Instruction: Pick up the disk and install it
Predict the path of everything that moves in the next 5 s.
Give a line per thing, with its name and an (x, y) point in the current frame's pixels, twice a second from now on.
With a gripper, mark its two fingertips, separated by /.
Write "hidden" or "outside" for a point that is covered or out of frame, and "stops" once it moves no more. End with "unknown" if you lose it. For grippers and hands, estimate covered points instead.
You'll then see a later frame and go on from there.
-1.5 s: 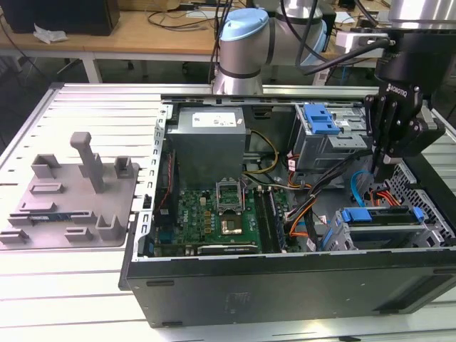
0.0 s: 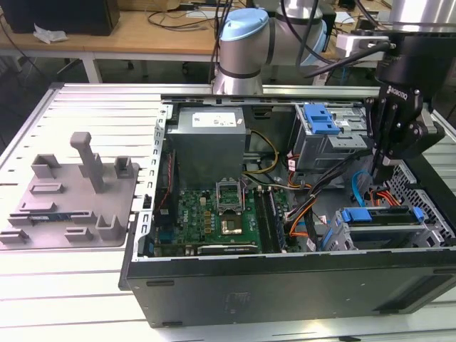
gripper: (380, 173)/(382, 175) (381, 177)/(384, 180) (383, 179)/(385, 181) (384, 180)/(386, 182) (383, 179)/(385, 182) (387, 181)/(389, 185) (393, 190)/(395, 193) (392, 193)/(394, 196) (391, 196)/(393, 199) stops

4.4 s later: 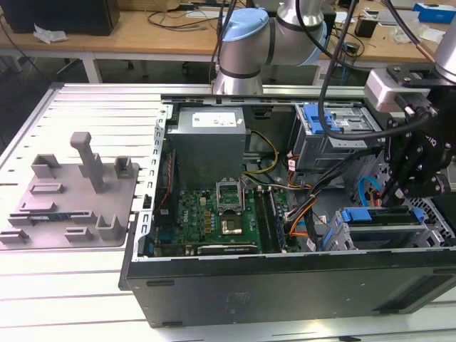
gripper: (391, 197)/(393, 200) (390, 197)/(392, 201) (390, 199)/(392, 203) (391, 200)/(393, 203) (391, 201)/(393, 204) (391, 201)/(393, 205) (389, 204)/(391, 207) (388, 205)/(390, 209) (389, 200)/(393, 208) (395, 189)/(401, 201) (398, 182)/(405, 194)

